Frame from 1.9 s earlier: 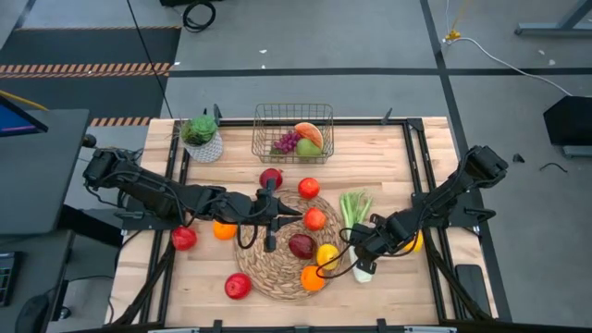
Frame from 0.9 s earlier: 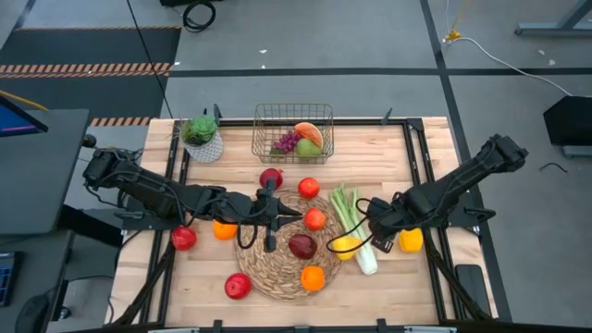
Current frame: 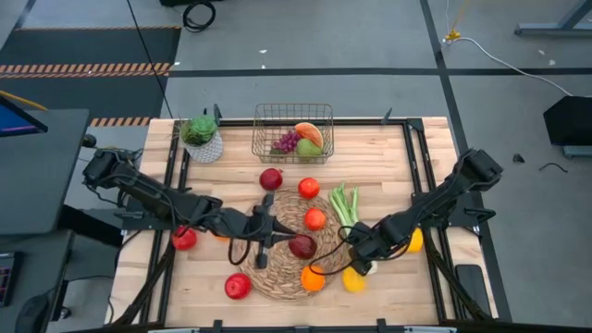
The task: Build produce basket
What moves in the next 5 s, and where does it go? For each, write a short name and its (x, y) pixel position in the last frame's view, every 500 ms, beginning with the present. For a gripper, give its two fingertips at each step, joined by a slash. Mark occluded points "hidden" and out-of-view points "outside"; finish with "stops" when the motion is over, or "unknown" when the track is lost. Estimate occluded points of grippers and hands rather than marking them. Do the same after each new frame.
green and white leek: (354, 229) (352, 228) (358, 218) (361, 189) (337, 147) (307, 104) (294, 103) (292, 108) (292, 117) (292, 127) (293, 131)
yellow lemon: (354, 278) (354, 294) stops
robot's left gripper: (297, 235)/(296, 238) (291, 250)/(291, 252) (290, 250)/(289, 253) (290, 248)/(290, 251) (290, 244)/(289, 247) (287, 224)/(287, 227) (287, 205)/(287, 208) (286, 198)/(287, 200) (285, 202)/(285, 204) (284, 207)/(284, 208) (284, 207)/(284, 208)
robot's right gripper: (360, 263)/(373, 247) (353, 261)/(367, 247) (370, 244)/(375, 237) (377, 224)/(383, 217) (345, 172)/(349, 161) (325, 133)/(328, 124) (314, 129)/(316, 121) (311, 136)/(315, 126) (313, 151)/(320, 132) stops

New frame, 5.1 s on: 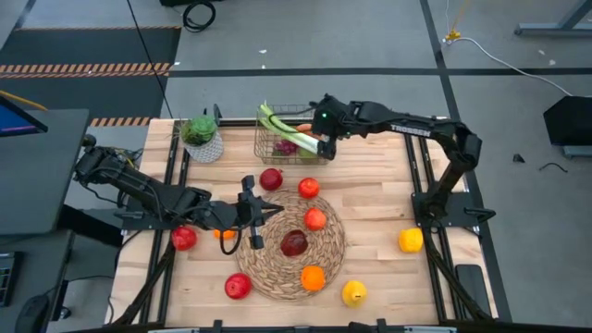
robot's left gripper: (283, 207)/(284, 208) (283, 207)/(283, 208) (281, 213)/(281, 214) (276, 237)/(276, 238) (270, 257)/(269, 258) (263, 267)/(263, 268) stops
robot's right gripper: (318, 144)/(324, 126) (343, 180)/(350, 161) (361, 239)/(369, 218) (365, 305)/(365, 278) (363, 314)/(363, 288) (358, 311)/(359, 287) (360, 306)/(360, 297) (357, 305)/(358, 290) (359, 302)/(361, 286) (357, 303)/(358, 293) (358, 298)/(359, 294)

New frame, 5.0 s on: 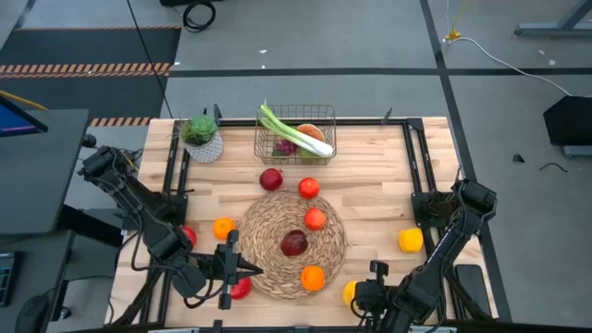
yellow lemon: (354, 294) (347, 290) (327, 259) (318, 195) (303, 151) (295, 136) (292, 144) (288, 147) stops
orange: (313, 277) (313, 277) (304, 277) (302, 287) stops
robot's left gripper: (263, 271)/(263, 273) (263, 271)/(263, 272) (265, 264)/(265, 265) (272, 244)/(273, 246) (270, 208)/(270, 210) (264, 173)/(265, 174) (260, 169)/(261, 171) (263, 181)/(265, 183) (268, 190)/(269, 193) (279, 195)/(280, 198) (287, 227)/(287, 230)
robot's right gripper: (358, 298)/(359, 294) (351, 291)/(351, 291) (334, 263)/(334, 262) (322, 199)/(322, 199) (303, 149)/(303, 149) (300, 129)/(300, 129) (297, 138)/(297, 130) (312, 168)/(312, 156) (322, 210)/(320, 198) (335, 234)/(334, 223) (341, 251)/(341, 238)

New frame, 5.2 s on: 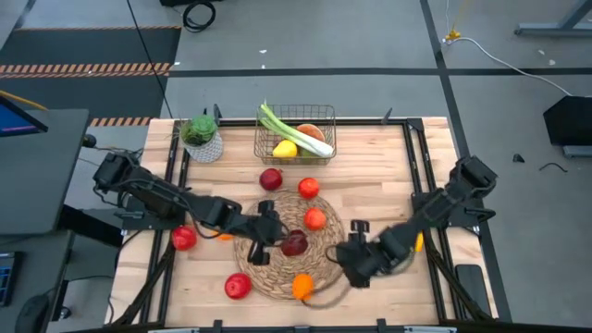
robot's left gripper: (285, 237)/(285, 239) (284, 252)/(284, 254) (282, 270)/(283, 272) (239, 230)/(240, 231) (243, 221)/(246, 225) (227, 217)/(239, 226) (215, 217)/(231, 225) (214, 221)/(232, 228) (206, 216)/(223, 223) (207, 222)/(225, 228) (213, 217)/(230, 224)
robot's right gripper: (345, 261)/(346, 247) (358, 283)/(359, 268) (356, 292)/(355, 276) (353, 287)/(352, 272) stops

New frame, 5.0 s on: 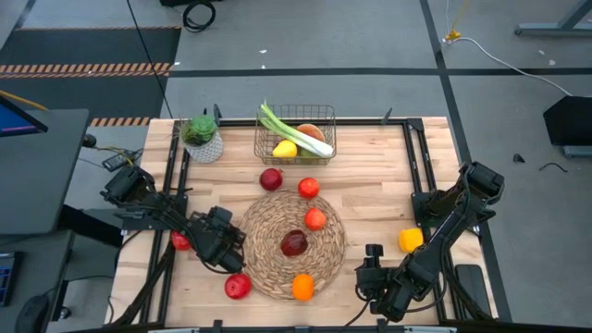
orange: hidden hidden (248, 166) (263, 157) (282, 143) hidden hidden hidden hidden hidden hidden
robot's left gripper: (213, 217)/(230, 224) (226, 204)/(242, 214) (242, 169)/(257, 181) (257, 139)/(269, 152) (285, 132)/(293, 147) (278, 116)/(287, 131) (264, 118)/(275, 130) (268, 120)/(280, 134) (274, 122)/(283, 138) (277, 124)/(288, 139) (300, 132)/(310, 150)
robot's right gripper: (357, 285)/(356, 271) (353, 281)/(353, 267) (343, 275)/(344, 261) (338, 268)/(341, 255) (337, 262)/(341, 249) (340, 259)/(344, 247) (341, 262)/(345, 249) (344, 266)/(347, 253) (347, 268)/(349, 254) (350, 265)/(352, 252) (360, 245)/(364, 233)

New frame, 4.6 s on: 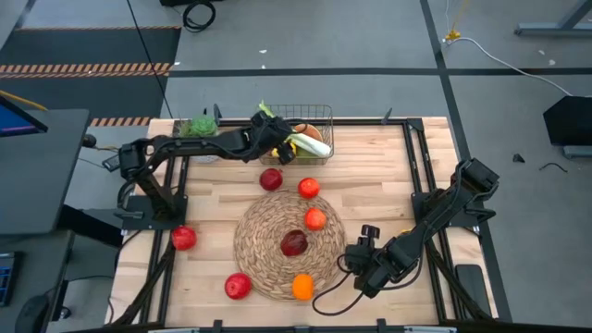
yellow bell pepper: (411, 240) hidden hidden hidden hidden (411, 240) (411, 240) (411, 240) (410, 240) (399, 229) (397, 227)
robot's left gripper: (280, 124)/(291, 140) (303, 142)/(312, 162) (306, 175)/(313, 196) (310, 190)/(317, 210) (315, 212)/(320, 235) (317, 223)/(320, 248) (323, 226)/(325, 251) (332, 219)/(331, 242) (334, 245)/(327, 268) (326, 266)/(318, 290) (294, 246)/(287, 269)
robot's right gripper: (351, 263)/(353, 249) (364, 244)/(367, 232) (397, 248)/(402, 235) (409, 243)/(417, 226) (402, 245)/(411, 226) (406, 252)/(417, 234) (414, 254)/(428, 238) (415, 257)/(432, 243) (407, 249)/(425, 238) (401, 244)/(420, 235) (393, 241)/(411, 232)

